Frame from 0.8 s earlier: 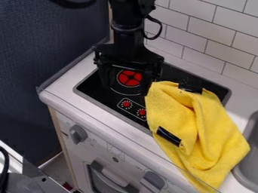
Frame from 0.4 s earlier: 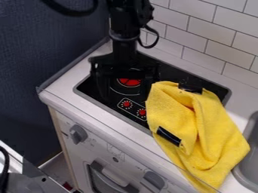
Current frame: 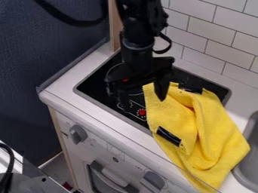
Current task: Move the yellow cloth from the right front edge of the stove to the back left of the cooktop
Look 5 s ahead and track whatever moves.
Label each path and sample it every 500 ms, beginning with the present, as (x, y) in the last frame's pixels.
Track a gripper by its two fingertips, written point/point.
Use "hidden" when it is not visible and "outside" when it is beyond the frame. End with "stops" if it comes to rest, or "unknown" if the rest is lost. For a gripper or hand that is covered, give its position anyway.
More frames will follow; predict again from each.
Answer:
yellow cloth: (196, 132) (196, 132) (196, 132) (197, 133) (197, 133) (191, 129) (185, 125) (171, 116) (157, 106) (151, 103) (149, 102)
black robot gripper: (126, 111)/(162, 101) (144, 132)/(171, 115) (159, 146)/(179, 127) (170, 145)/(186, 133) (173, 141)/(180, 136) (150, 117)/(157, 112) (127, 93)/(135, 88) (109, 76)/(116, 72) (98, 69)/(105, 66) (91, 70)/(100, 67) (89, 56)/(114, 51)

